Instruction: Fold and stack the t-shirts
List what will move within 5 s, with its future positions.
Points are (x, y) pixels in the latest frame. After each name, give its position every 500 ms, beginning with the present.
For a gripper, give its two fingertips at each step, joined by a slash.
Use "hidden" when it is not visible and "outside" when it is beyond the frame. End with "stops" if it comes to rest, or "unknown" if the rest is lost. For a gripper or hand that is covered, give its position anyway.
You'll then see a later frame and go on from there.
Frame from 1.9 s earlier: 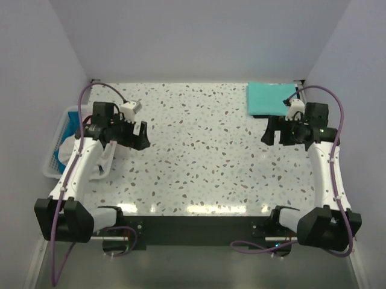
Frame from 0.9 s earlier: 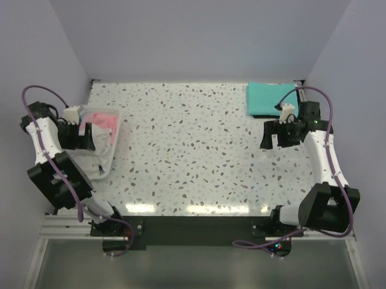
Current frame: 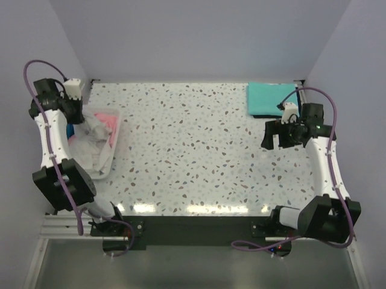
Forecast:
white t-shirt: (89, 143) (128, 97) (170, 115) (193, 146) (193, 146) (193, 146) (195, 146) (208, 145) (207, 148) stops
robot's left gripper: (84, 120)/(84, 120) (124, 52)/(124, 52) (131, 59)/(131, 60) (124, 123)/(137, 133) (188, 168)/(184, 185) (200, 163)/(198, 177) (194, 167)/(194, 167) (152, 159)/(152, 159) (149, 157)/(150, 167) (181, 153)/(183, 160) (187, 156)/(189, 163)
robot's right gripper: (262, 145)/(281, 142) (263, 147)/(282, 142) (265, 146)/(285, 140) (263, 151)/(280, 143) (259, 154)/(268, 150) (254, 160)/(263, 156) (260, 162)/(260, 162) (274, 166)/(275, 166) (271, 175)/(281, 168) (274, 171)/(279, 167) (275, 173)/(280, 168)

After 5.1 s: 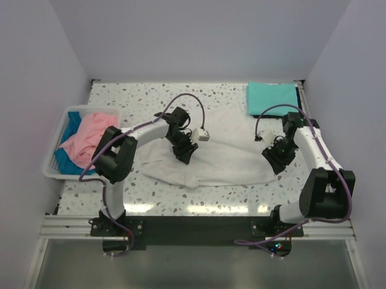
white t-shirt: (206, 150) (205, 149) (199, 142) (199, 142) (199, 142) (194, 135) (181, 116) (197, 118) (201, 162) (199, 187) (199, 177)
robot's left gripper: (188, 159)/(189, 163) (184, 144)/(184, 144) (165, 120)/(165, 120) (165, 122)/(165, 122) (164, 123)/(164, 123) (158, 122)/(158, 122) (139, 75)/(139, 75) (85, 93)/(85, 93) (73, 79)/(73, 79) (135, 120)/(135, 120) (146, 109)/(146, 109)
robot's right gripper: (276, 173)/(280, 168) (275, 172)/(279, 165) (267, 171)/(270, 165) (259, 180)/(260, 174) (256, 183)/(257, 177) (258, 169)/(258, 169) (267, 105)/(267, 104) (322, 103)/(322, 103) (331, 99)/(332, 99) (265, 130)/(265, 130) (255, 118)/(255, 118)

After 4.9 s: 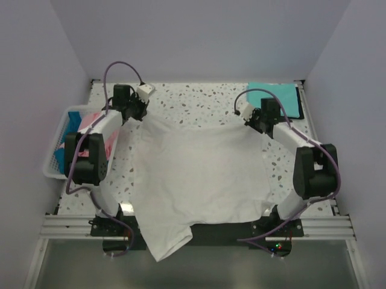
white t-shirt: (199, 178) (200, 166) (200, 167) (202, 179) stops
robot's left gripper: (146, 113)/(146, 113) (146, 102)/(146, 102) (154, 117)/(154, 117) (149, 153)/(149, 153) (152, 160)/(152, 160) (152, 156)/(152, 156) (151, 164)/(151, 164) (150, 162)/(150, 162) (150, 163)/(152, 166) (162, 148)/(165, 151) (182, 166)/(183, 169)
robot's right gripper: (256, 123)/(256, 123) (251, 112)/(252, 112) (254, 116)/(254, 116) (259, 130)/(259, 130) (258, 133)/(258, 133) (259, 131)/(259, 131) (260, 139)/(260, 138) (261, 141)/(261, 141) (263, 151)/(263, 143) (263, 136)/(266, 127) (260, 142)/(263, 136)

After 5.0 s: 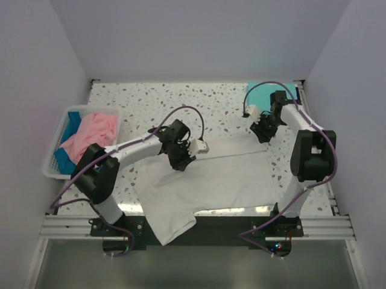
white t-shirt: (202, 180) (202, 180) (201, 174) (199, 162) (198, 160) (198, 160) (198, 160) (198, 160) (198, 160) (198, 159) (199, 156)
robot's left gripper: (183, 166)/(184, 170) (157, 147)/(159, 150) (147, 152)/(149, 153) (151, 126)/(156, 131) (145, 149)/(150, 163) (147, 180)/(148, 193) (147, 181)/(148, 193) (151, 185)/(152, 198) (156, 193)/(153, 207) (155, 197)/(153, 203) (157, 189)/(157, 189)
robot's right gripper: (260, 142)/(263, 136) (253, 144)/(256, 138) (255, 152)/(259, 146) (251, 139)/(257, 130) (262, 165)/(270, 148) (267, 195)/(270, 183) (264, 188)/(266, 179) (264, 192)/(265, 185) (265, 185)/(265, 185) (263, 183)/(263, 182) (266, 184)/(266, 184)

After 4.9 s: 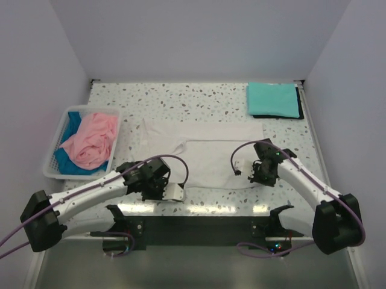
white t-shirt: (198, 157) (200, 151) (201, 148) stops
robot's left gripper: (156, 196)/(156, 196) (152, 166)/(152, 166) (152, 146)/(152, 146) (155, 139)/(155, 139) (154, 137)/(154, 137) (155, 137)/(155, 137) (155, 136)/(155, 136) (156, 137)/(156, 137) (154, 135)/(154, 135) (151, 130)/(152, 137) (152, 142)/(156, 145)
robot's right gripper: (265, 184)/(265, 183) (265, 174)/(265, 174) (263, 160)/(263, 159) (261, 156)/(261, 156) (261, 155)/(261, 155) (261, 155)/(261, 155) (261, 155)/(261, 155) (260, 157)/(260, 157) (261, 155)/(261, 154) (262, 156)/(264, 146) (255, 147)/(258, 143)

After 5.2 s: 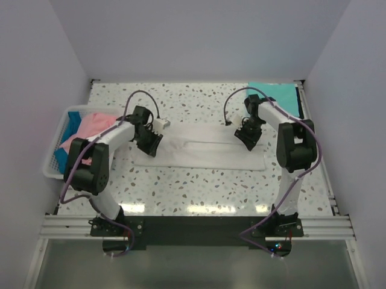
white t-shirt: (200, 146) (201, 146) (206, 143) (206, 144) (201, 145) (196, 146) (194, 140) (193, 137) stops
robot's left gripper: (152, 154)/(155, 156) (152, 145)/(154, 146) (163, 101)/(168, 104) (176, 128)/(180, 131) (175, 124)/(179, 127) (177, 127)/(181, 130) (179, 118)/(183, 120) (176, 114)/(181, 117) (162, 84)/(176, 99) (154, 128)/(164, 148) (160, 176)/(160, 189)
robot's right gripper: (250, 150)/(252, 146) (250, 161)/(251, 158) (229, 166)/(230, 162) (237, 165)/(237, 163) (219, 187)/(219, 186) (203, 173)/(205, 169) (209, 140)/(212, 136) (207, 130)/(211, 127) (205, 107)/(217, 92) (221, 144)/(229, 124) (222, 190)/(221, 176)

